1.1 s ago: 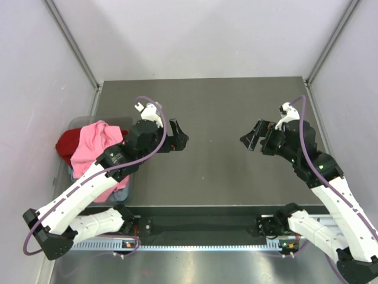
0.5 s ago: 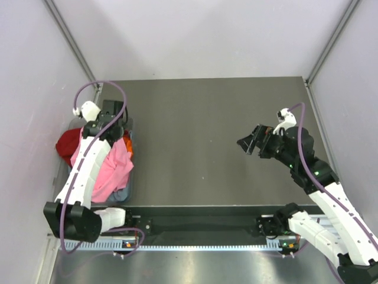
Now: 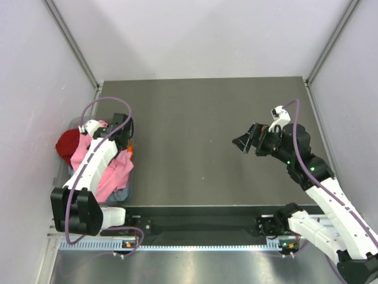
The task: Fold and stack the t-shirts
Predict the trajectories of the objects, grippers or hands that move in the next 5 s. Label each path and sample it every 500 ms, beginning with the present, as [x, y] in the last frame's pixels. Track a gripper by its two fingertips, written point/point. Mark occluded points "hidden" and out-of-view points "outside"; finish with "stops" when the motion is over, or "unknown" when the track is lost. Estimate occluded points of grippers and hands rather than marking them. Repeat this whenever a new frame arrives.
pink t-shirt: [102, 160] [107, 154] [176, 56] [198, 95] [212, 132] [214, 136] [215, 127] [217, 114] [213, 125] [213, 135] [213, 134]
robot's left gripper: [103, 160]/[111, 150] [105, 118]/[105, 118] [163, 41]/[163, 41] [170, 164]/[180, 158] [181, 149]/[192, 146] [193, 150]/[194, 150] [194, 140]/[195, 140] [197, 83]/[198, 82] [179, 154]/[188, 151] [160, 150]/[168, 146] [164, 143]/[164, 143]
robot's right gripper: [233, 140]/[250, 141] [233, 140]/[248, 139] [238, 135]/[254, 136] [244, 146]/[262, 152] [241, 142]/[250, 147] [233, 143]/[238, 146] [238, 139]/[238, 139] [268, 74]/[268, 74] [265, 154]/[265, 154] [268, 152]/[268, 152] [265, 150]/[265, 150]

